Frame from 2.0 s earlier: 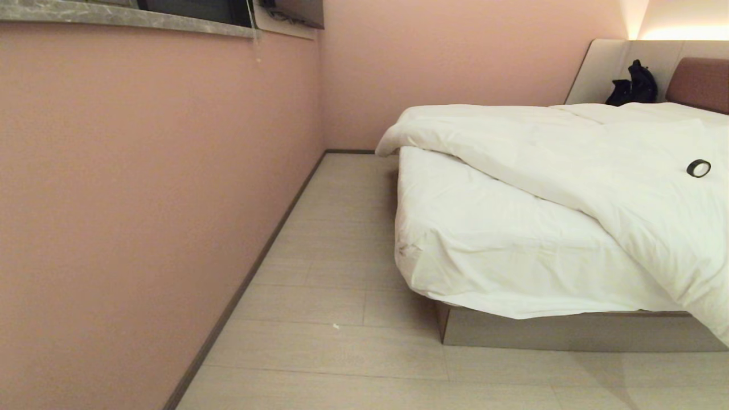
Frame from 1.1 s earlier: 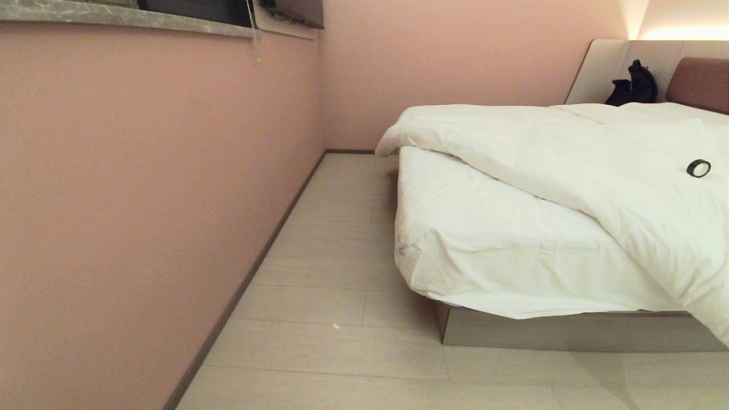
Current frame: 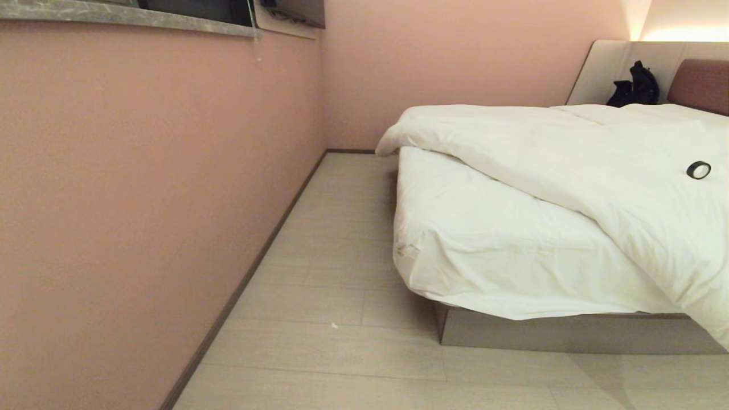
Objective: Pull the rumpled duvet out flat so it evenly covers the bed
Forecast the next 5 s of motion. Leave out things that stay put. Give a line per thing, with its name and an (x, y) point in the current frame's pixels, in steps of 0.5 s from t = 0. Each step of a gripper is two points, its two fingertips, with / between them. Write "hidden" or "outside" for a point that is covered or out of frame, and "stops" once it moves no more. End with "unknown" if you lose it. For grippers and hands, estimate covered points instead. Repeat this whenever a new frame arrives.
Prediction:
black tape roll: (698, 170) (668, 169) (637, 168) (634, 170) (640, 173) (672, 188) (708, 206) (708, 210) (702, 211) (679, 211) (638, 211)

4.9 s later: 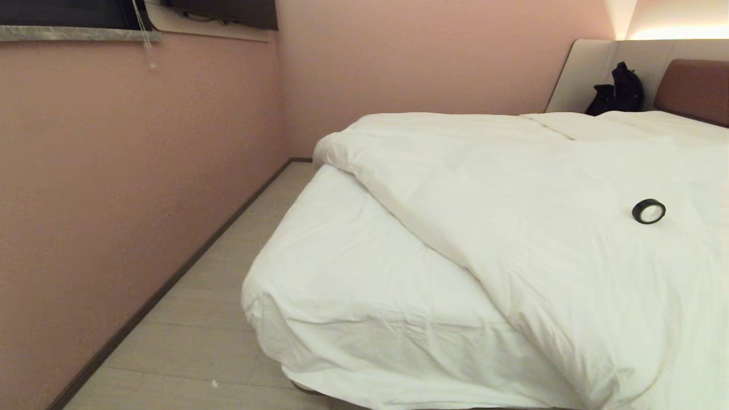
black tape roll: (649, 211) (605, 211) (559, 210) (512, 211) (496, 211) (487, 212) (486, 210) (481, 203) (476, 197) (459, 196) (429, 196)

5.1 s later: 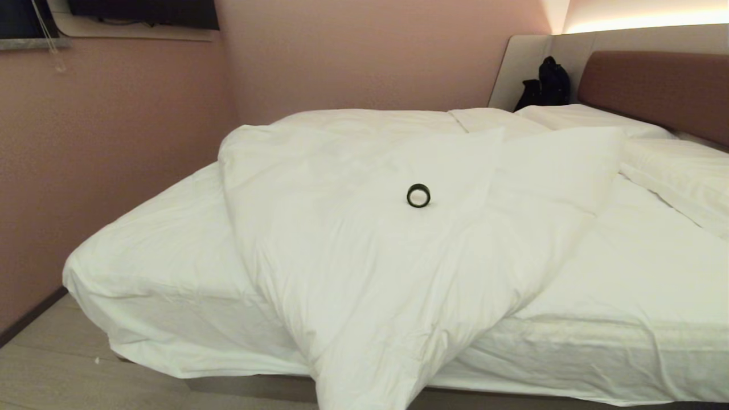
black tape roll: (418, 196) (397, 196) stops
black robot gripper: outside outside outside outside outside outside (724, 231)/(727, 227) (623, 184)/(627, 180) (534, 174)/(539, 170) (448, 165)/(454, 163) (423, 181)/(428, 179)

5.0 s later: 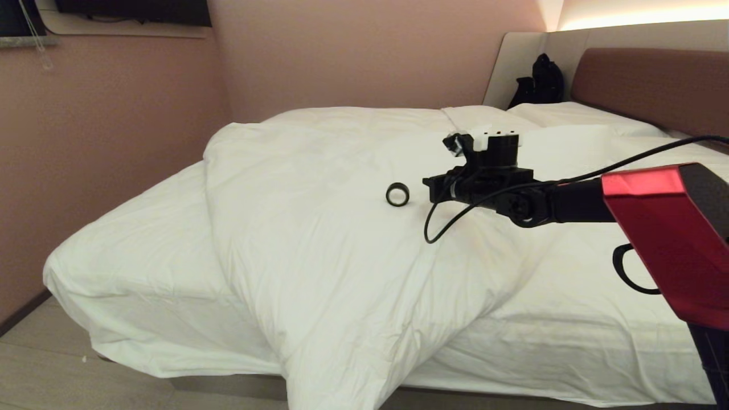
black tape roll: (398, 195) (396, 195) (387, 197) (383, 200) (384, 205) (384, 205) (384, 205) (384, 206) (385, 206) (387, 202) (394, 181)
black robot gripper: (423, 181)/(428, 179) (400, 187)/(406, 185) (388, 191)/(407, 186) (386, 190)/(411, 184) (382, 189)/(408, 183) (370, 194)/(397, 189) (363, 205)/(389, 198) (367, 208)/(391, 201) (371, 211)/(393, 203) (373, 207)/(395, 199) (380, 186)/(402, 179)

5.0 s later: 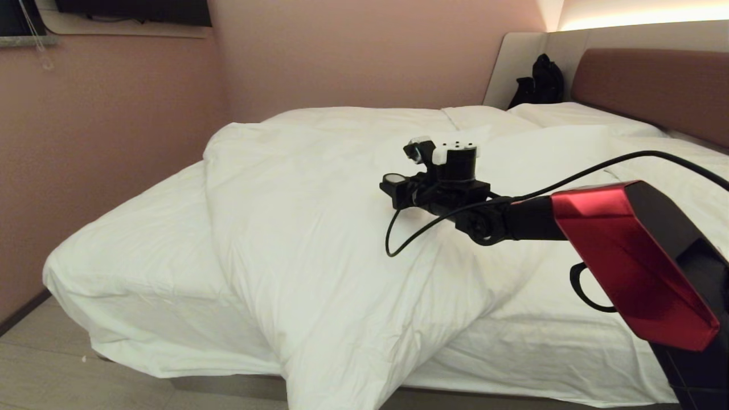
black tape roll: (394, 181) (432, 146) (529, 130) (626, 128) hidden hidden hidden hidden hidden hidden hidden
black robot gripper: (380, 186)/(402, 179) (417, 149)/(439, 144) (513, 132)/(535, 127) (611, 131)/(632, 126) outside outside outside outside outside outside outside

